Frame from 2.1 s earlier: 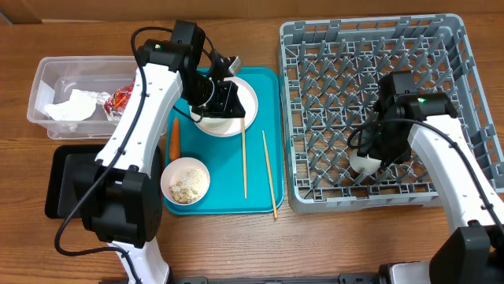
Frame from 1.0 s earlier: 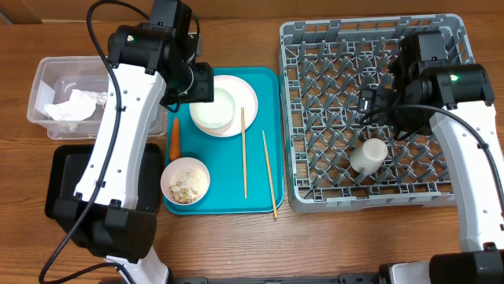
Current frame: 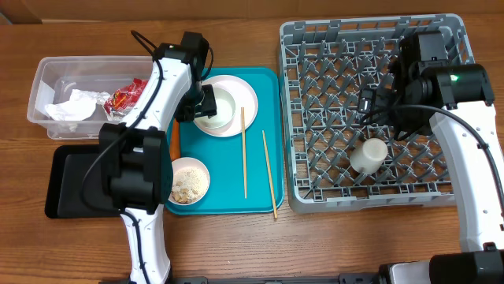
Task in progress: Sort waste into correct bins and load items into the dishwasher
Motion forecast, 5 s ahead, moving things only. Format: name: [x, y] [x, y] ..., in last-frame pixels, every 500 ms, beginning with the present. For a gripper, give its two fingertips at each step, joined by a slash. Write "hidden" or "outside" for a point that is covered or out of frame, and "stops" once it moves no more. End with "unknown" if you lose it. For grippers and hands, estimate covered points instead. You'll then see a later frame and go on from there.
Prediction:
white bowl: [213, 110] [213, 104] [213, 99] [229, 99] [249, 99] [265, 100] [265, 102] [265, 103] [265, 103] [266, 101] [267, 99]
robot's left gripper: [190, 120]/[207, 116] [194, 115]/[195, 115] [191, 107]/[192, 107] [189, 88]/[189, 87] [228, 94]/[228, 94] [241, 100]/[241, 100] stops
robot's right gripper: [358, 115]/[401, 123] [358, 115]/[401, 123] [358, 115]/[401, 123] [358, 115]/[401, 123] [347, 95]/[386, 107] [311, 91]/[344, 101] [285, 100]/[314, 100] [284, 102]/[299, 102] [285, 95]/[294, 95] [286, 98]/[297, 98] [292, 100]/[292, 100]

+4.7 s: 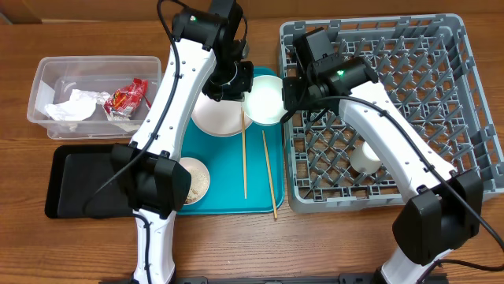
white bowl: [266, 100] [268, 98] [286, 59] [320, 24] [339, 26] [346, 41] [341, 46] [327, 60] [318, 71] stops
robot's left gripper: [242, 99]/[243, 99] [240, 98]/[246, 98] [224, 80]/[245, 77] [187, 71]/[226, 62] stops
robot's right gripper: [289, 98]/[293, 98] [293, 98]/[293, 98] [306, 70]/[306, 70] [350, 2]/[350, 2] [347, 20]/[347, 20] [344, 27]/[344, 27] [333, 34]/[333, 34] [309, 61]/[322, 35] [300, 59]/[329, 31] [343, 57]/[359, 55] [345, 73]/[357, 74]

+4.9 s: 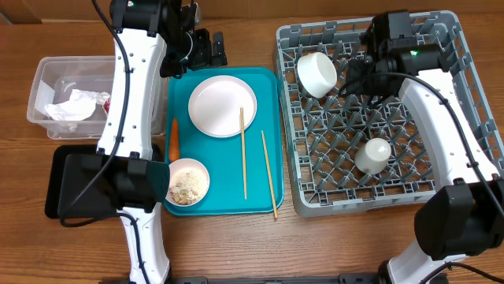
robot's left gripper: [187, 71]/[226, 62] [187, 71]/[226, 62] [187, 71]/[226, 62] [187, 71]/[226, 62] [187, 71]/[226, 62] [199, 85]/[210, 83] [189, 78]/[201, 76] [170, 127]/[186, 125] [177, 146]/[192, 143] [178, 144]/[195, 141] [176, 144]/[196, 141]
robot's right gripper: [346, 80]/[359, 82] [338, 62]/[347, 64] [305, 79]/[313, 80] [316, 79]/[328, 80] [294, 112]/[307, 111] [269, 135]/[286, 132] [259, 127]/[278, 124] [237, 136]/[255, 132] [240, 141]/[254, 138] [238, 144]/[247, 143] [241, 143]/[242, 143]

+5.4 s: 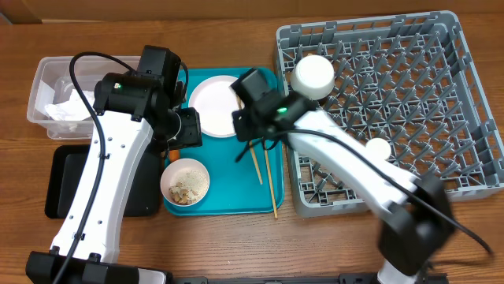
wooden chopstick: [249, 140] [272, 136] [295, 132] [307, 130] [305, 133] [307, 139] stops
wooden chopstick: [269, 174] [269, 174] [269, 174] [269, 174] [269, 174] [269, 174] [270, 174] [271, 174] [272, 174] [272, 172] [257, 156]
pale pink plate: [222, 106] [222, 106] [222, 106] [222, 106] [222, 106] [222, 106] [222, 106] [222, 106] [222, 106] [222, 106] [212, 99]
robot's right gripper: [246, 124]/[247, 123] [300, 117]/[301, 116] [308, 115]/[308, 115] [304, 120]/[308, 120] [291, 123]/[307, 121] [250, 151]/[268, 144] [264, 163]/[280, 156] [269, 168]/[278, 163] [269, 168]/[278, 163] [271, 167]/[272, 166] [253, 148]/[254, 147]

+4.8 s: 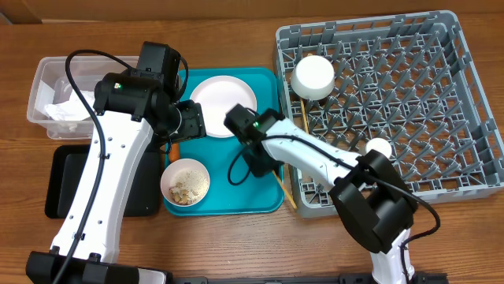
wooden chopstick: [272, 170] [285, 137] [313, 122] [308, 140] [309, 144] stops
pale pink plate: [222, 106] [211, 99] stops
robot's left gripper: [171, 138]/[200, 130] [170, 139]/[199, 131] [170, 138]/[200, 130] [170, 138]/[200, 130] [171, 136]/[201, 128] [166, 169]/[189, 164] [191, 178]/[205, 175] [203, 180]/[219, 179] [201, 180]/[216, 179] [204, 181]/[214, 181] [205, 184]/[212, 184]
robot's right gripper: [269, 164]/[270, 163] [265, 125]/[266, 125] [313, 117]/[313, 117] [301, 127]/[315, 125] [288, 112]/[303, 111] [273, 105]/[307, 105] stops

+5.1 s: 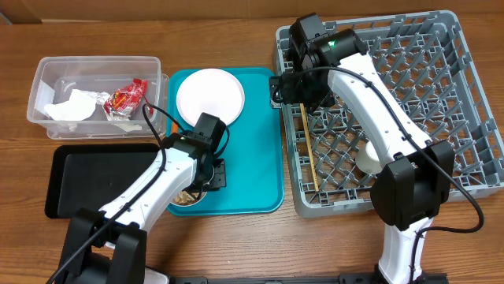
pink bowl: [185, 181] [186, 176] [156, 158] [126, 141] [115, 149] [100, 153] [95, 151] [106, 141] [135, 132] [203, 141] [235, 156]
rice and peanut scraps: [187, 186] [187, 181] [156, 165] [125, 148] [116, 166] [107, 184] [103, 188] stops
robot's left gripper: [207, 185]/[209, 185] [208, 174]/[208, 174] [185, 138]/[186, 138] [134, 130]/[134, 130] [118, 143]/[118, 143] [97, 156]/[97, 156] [93, 154]/[93, 153] [101, 151]/[101, 151] [129, 123]/[130, 123] [223, 140]/[223, 140] [251, 158]/[253, 158]

